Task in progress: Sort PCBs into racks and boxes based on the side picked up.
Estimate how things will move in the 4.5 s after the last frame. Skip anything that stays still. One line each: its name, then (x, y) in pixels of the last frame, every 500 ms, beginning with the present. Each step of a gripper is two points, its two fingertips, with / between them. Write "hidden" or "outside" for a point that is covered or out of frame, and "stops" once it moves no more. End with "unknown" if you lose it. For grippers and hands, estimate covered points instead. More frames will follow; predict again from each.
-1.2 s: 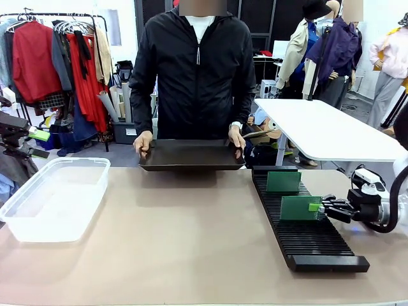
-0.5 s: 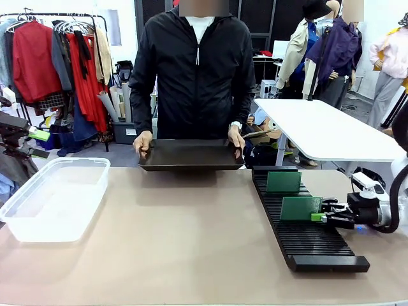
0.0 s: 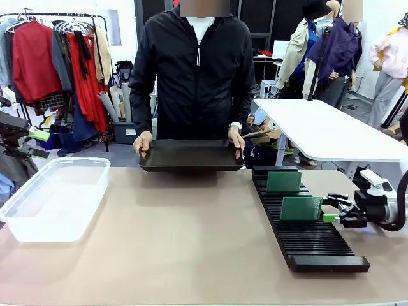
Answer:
robot's right gripper: (315, 203)/(323, 217) (320, 200)/(329, 214) (320, 201)/(329, 215) (320, 201)/(329, 215) (320, 201)/(329, 215) (333, 181)/(342, 194) (343, 168)/(357, 175) (348, 171)/(363, 161) (340, 170)/(348, 151) (340, 171)/(348, 152)

